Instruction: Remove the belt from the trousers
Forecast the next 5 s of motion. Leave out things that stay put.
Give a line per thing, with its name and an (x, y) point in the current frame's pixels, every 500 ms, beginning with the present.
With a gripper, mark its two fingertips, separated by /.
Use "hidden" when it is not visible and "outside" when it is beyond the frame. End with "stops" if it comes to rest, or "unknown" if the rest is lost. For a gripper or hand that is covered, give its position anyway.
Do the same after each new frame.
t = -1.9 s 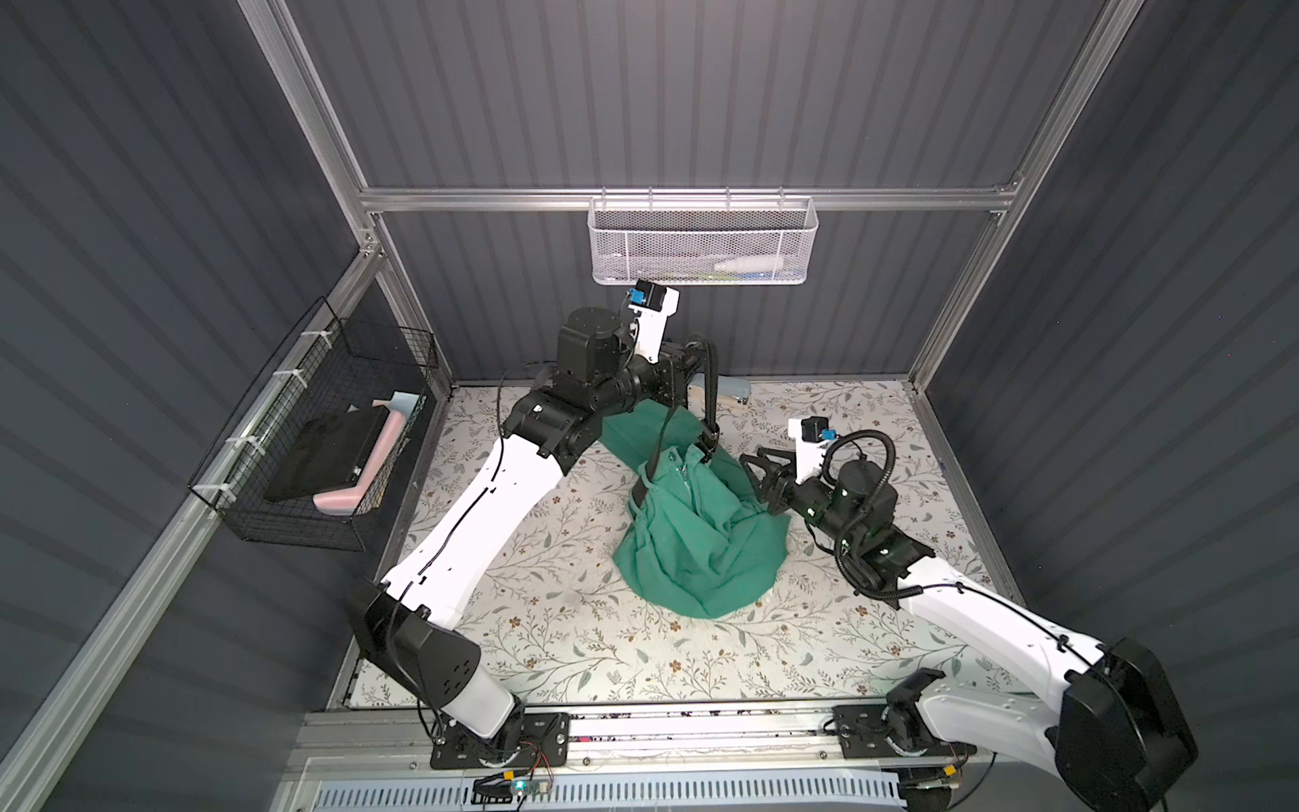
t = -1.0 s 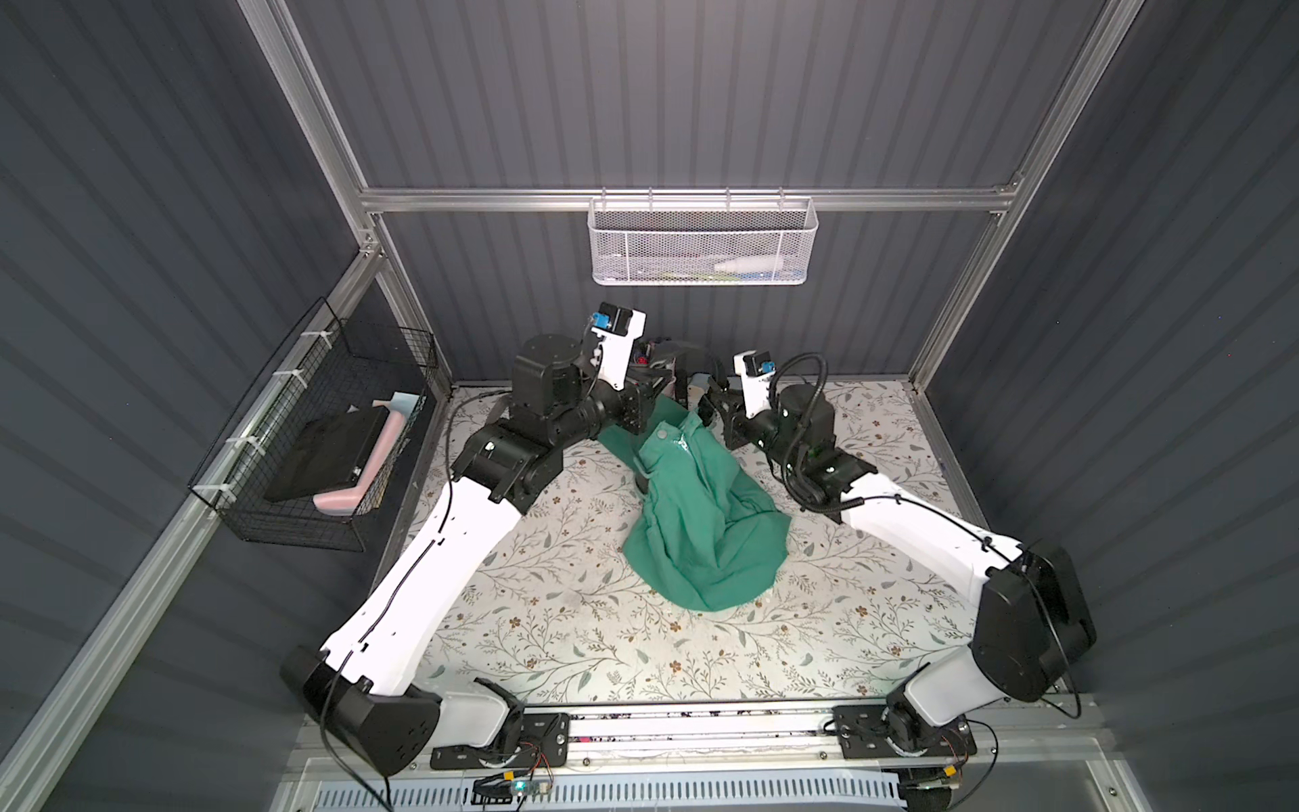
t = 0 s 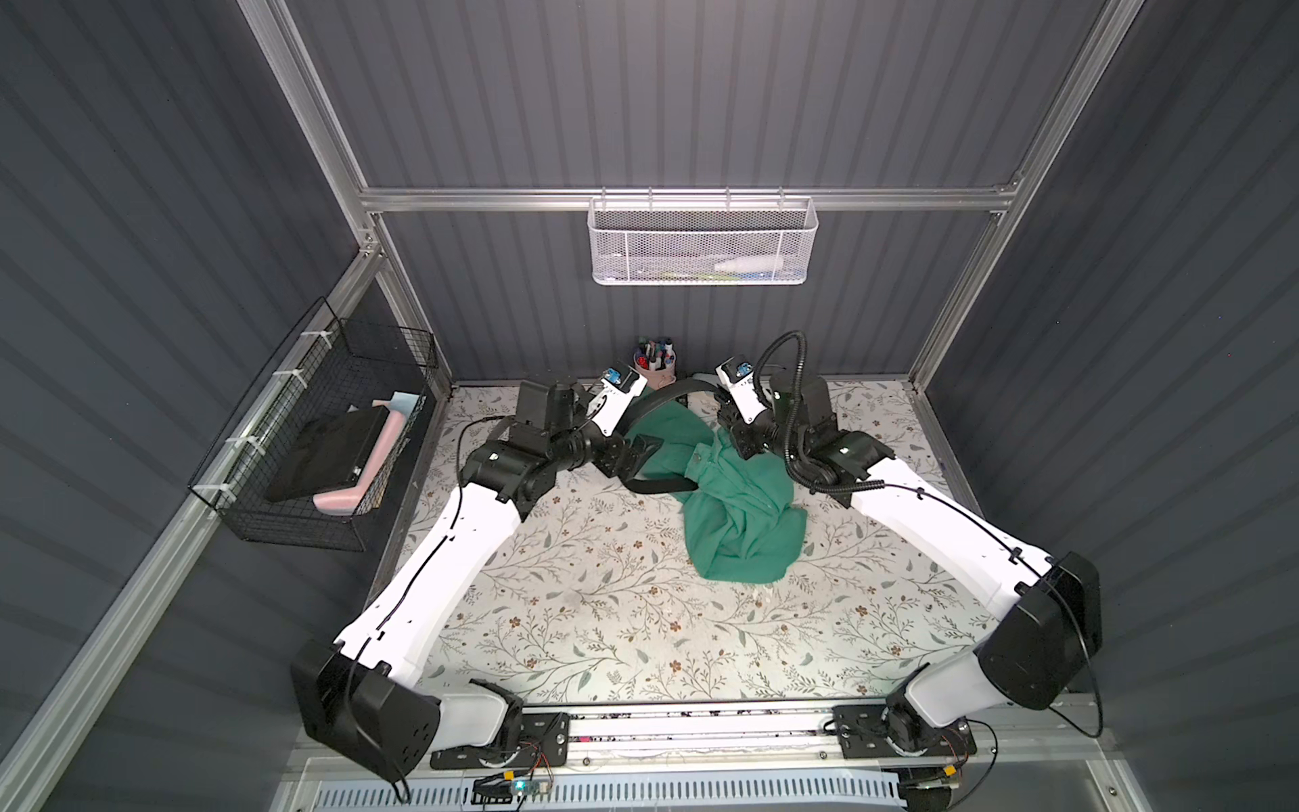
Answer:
black belt: (658, 428) (649, 446) stops
robot's left gripper: (625, 413)/(660, 443) (670, 368)/(699, 413) (687, 396)/(697, 412) (686, 412)/(687, 414) (681, 398)/(683, 400) stops
robot's right gripper: (722, 407)/(727, 403) (716, 422)/(721, 417) (712, 426)/(718, 422) (714, 425)/(719, 421) (729, 420)/(748, 408) (710, 403)/(728, 394) (705, 393)/(715, 387) stops

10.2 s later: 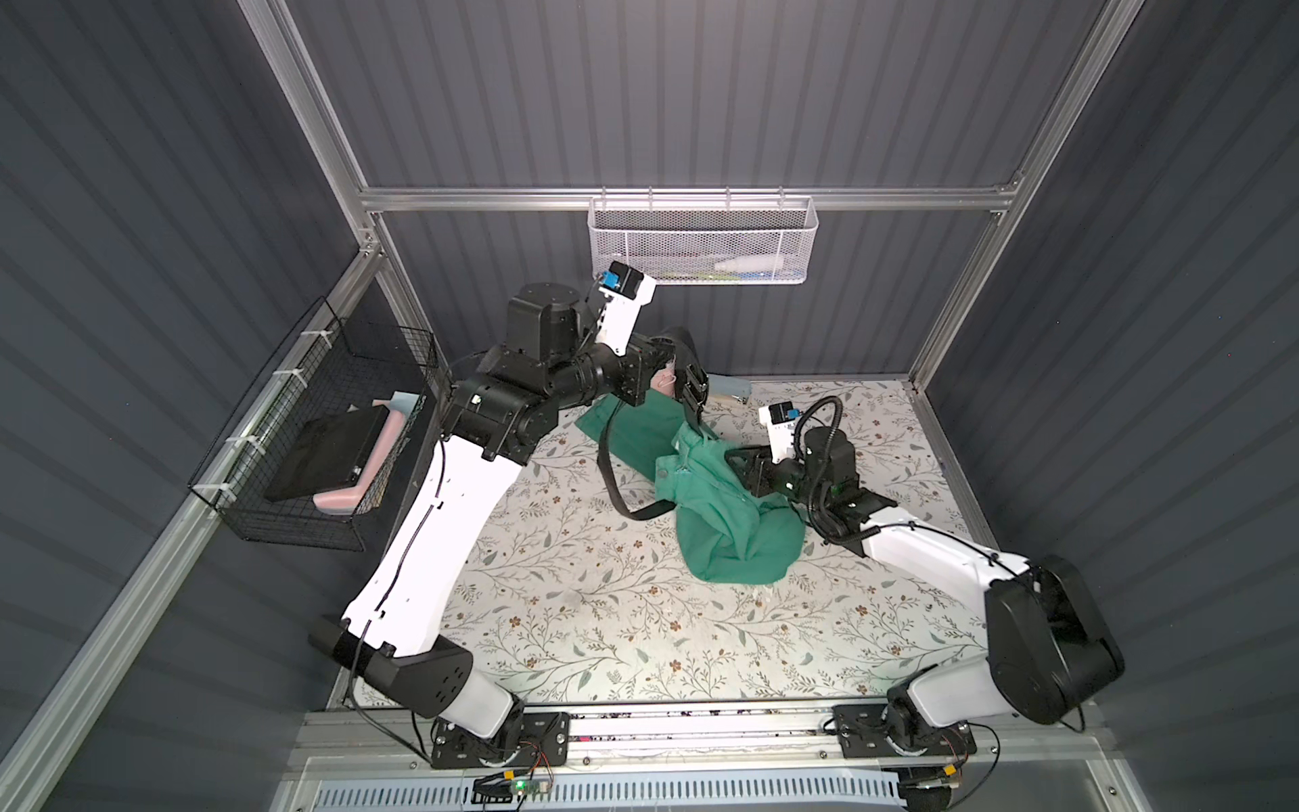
black belt: (647, 420) (652, 422) (648, 432) (644, 441) (644, 445) (649, 443) (643, 465) stops
robot's left gripper: (669, 350)/(671, 351) (682, 360)/(684, 360) (680, 360)/(682, 361) (671, 364)/(673, 365) (655, 410)/(657, 411) (633, 420)/(663, 441) (637, 393)/(667, 428) (682, 406)/(686, 412) (679, 389)/(683, 393) stops
robot's right gripper: (724, 454)/(737, 449) (707, 444)/(725, 431) (691, 411)/(710, 397) (699, 400)/(708, 394) (709, 385)/(716, 380) (714, 387)/(720, 382) (711, 429)/(717, 424) (709, 428)/(715, 424) (723, 425)/(743, 413) (705, 394)/(722, 383) (694, 390)/(706, 383)

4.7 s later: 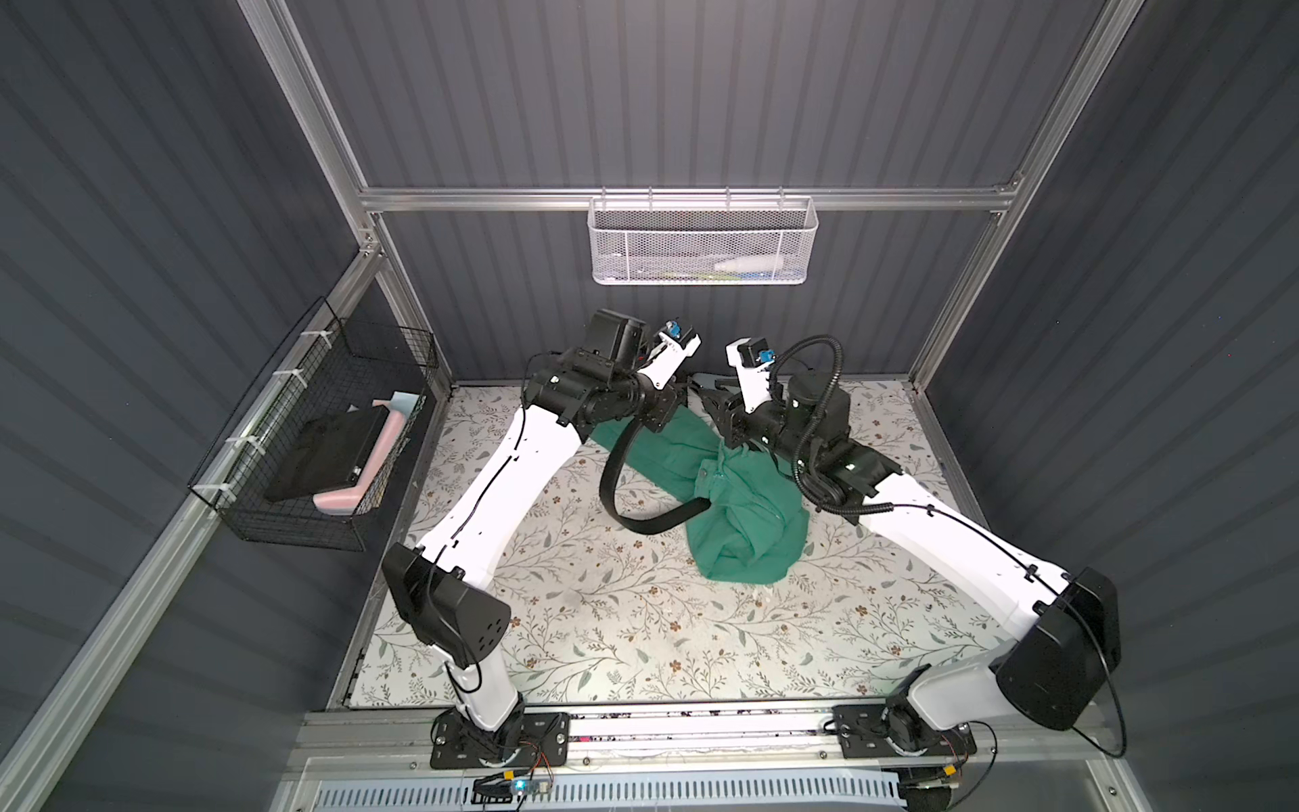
black belt: (649, 459) (649, 459) (649, 461) (652, 459) (664, 436) (660, 441) (635, 491) (632, 516) (635, 516) (637, 510) (634, 495)
robot's left gripper: (679, 395)/(683, 398) (680, 398)/(684, 401) (678, 398)/(682, 402) (674, 399)/(678, 402) (663, 357)/(668, 360) (630, 366)/(635, 368) (601, 433)/(641, 434) (680, 436)/(710, 463) (695, 426)/(719, 446) (719, 425)/(725, 430) (711, 401)/(717, 404)
robot's right gripper: (698, 390)/(713, 380) (694, 391)/(702, 385) (694, 390)/(698, 387) (700, 397)/(703, 395) (716, 428)/(717, 428) (721, 428)/(722, 427) (729, 421)/(730, 421) (731, 421)/(732, 421) (733, 415)/(734, 414) (735, 398)/(746, 394) (763, 449)/(793, 438)

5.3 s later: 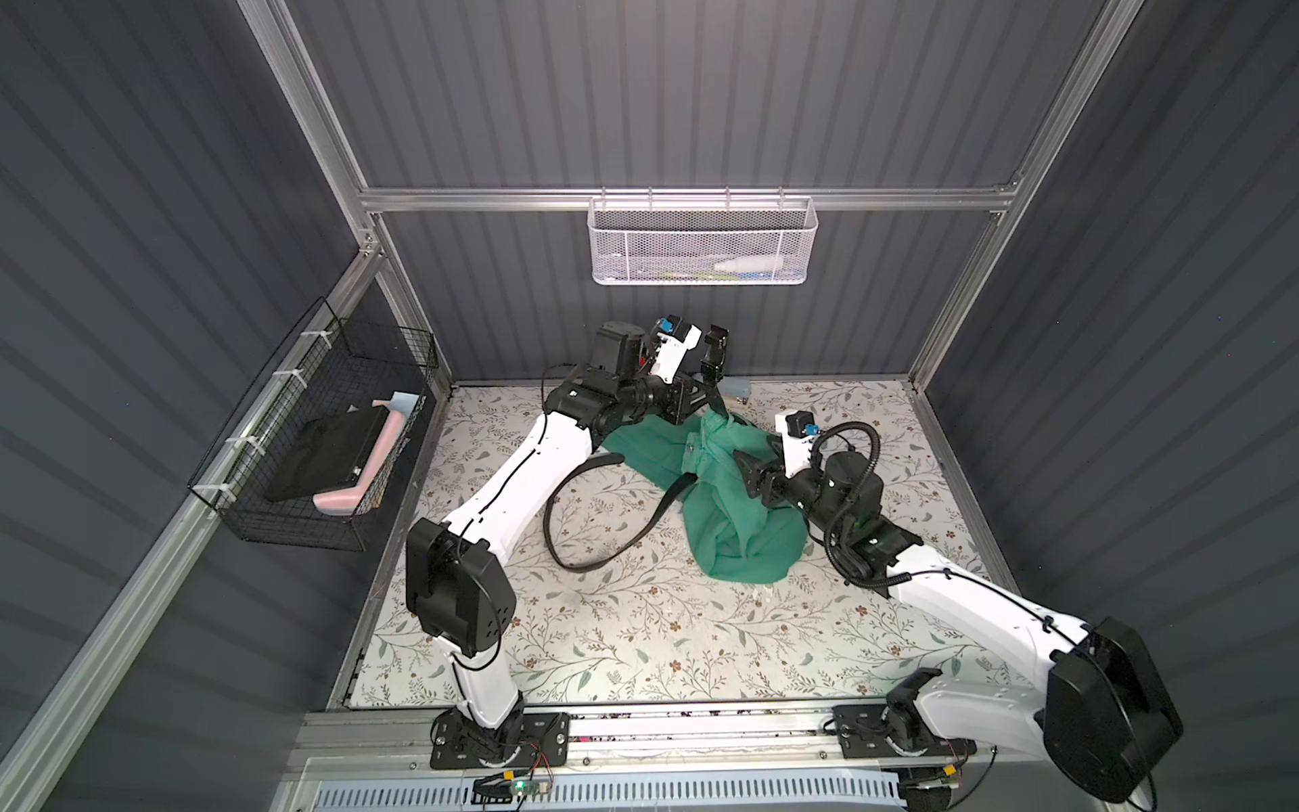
black belt: (631, 485) (635, 505) (637, 520) (637, 518) (637, 516) (637, 525) (638, 547) (641, 549) (641, 540) (650, 534) (643, 546)
robot's left gripper: (707, 391)/(712, 393) (713, 376)/(714, 377) (664, 476)/(684, 484) (678, 508)/(704, 522) (693, 504)/(698, 507) (696, 449)/(701, 452) (705, 433)/(710, 437) (722, 445)/(725, 448) (709, 467)/(712, 470) (688, 453)/(691, 457) (691, 446)/(694, 450)
robot's right gripper: (734, 451)/(766, 435) (705, 418)/(734, 399) (726, 439)/(755, 428) (737, 455)/(767, 446) (725, 485)/(753, 475) (745, 472)/(774, 472) (758, 452)/(793, 437) (712, 438)/(740, 414) (744, 398)/(745, 398) (779, 441)/(802, 439) (719, 428)/(748, 400)

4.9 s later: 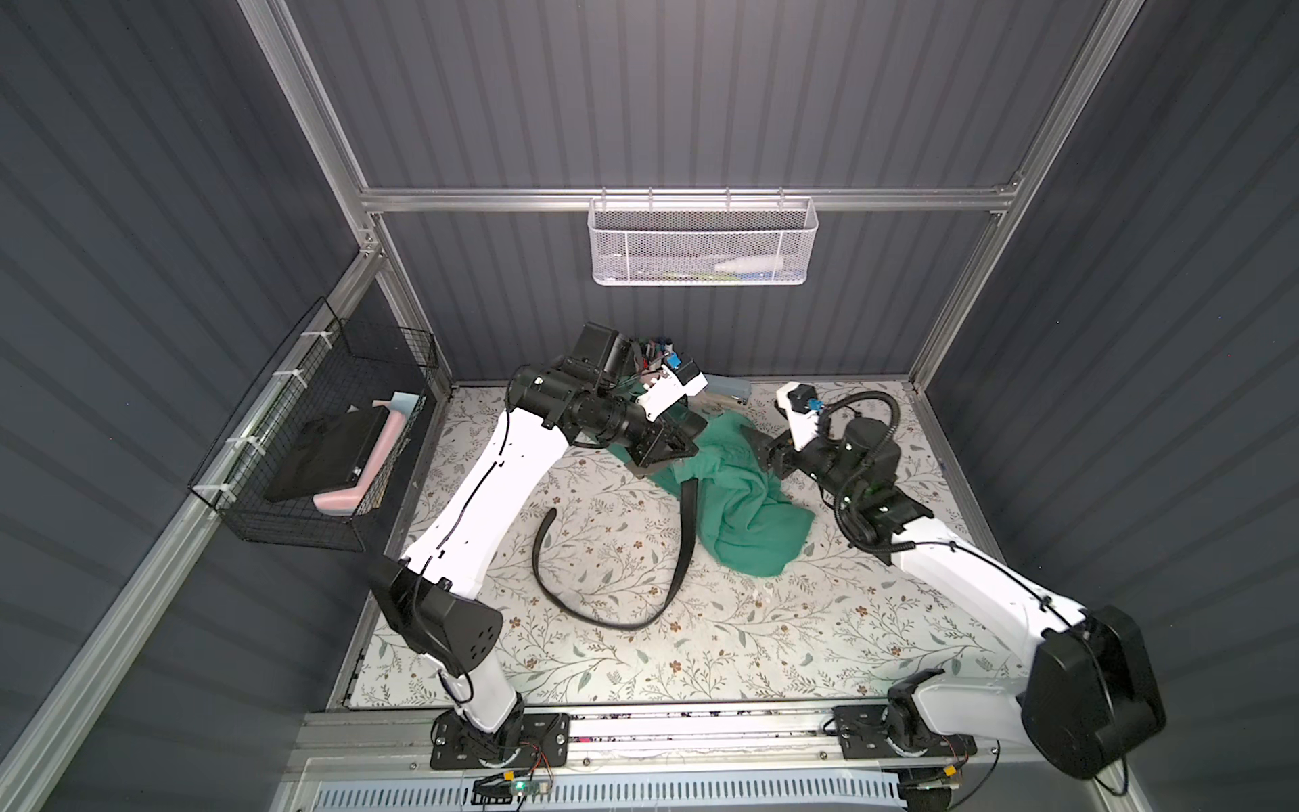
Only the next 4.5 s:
black belt: (643, 546) (645, 543) (657, 530) (676, 533) (682, 533) (682, 530) (669, 494) (684, 473) (686, 484) (686, 488)
robot's left gripper: (690, 446)/(693, 450) (692, 446)/(695, 450) (660, 477)/(665, 482) (681, 458)/(702, 488) (731, 414)/(752, 446) (741, 434)/(743, 437) (695, 399)/(698, 404) (655, 482)/(658, 485) (653, 443)/(678, 471) (737, 402)/(758, 439)
robot's right gripper: (741, 426)/(772, 401) (678, 414)/(698, 390) (726, 408)/(731, 405) (766, 412)/(771, 410) (765, 414)/(770, 412) (753, 414)/(779, 408) (739, 401)/(764, 395) (771, 404)/(777, 403) stops

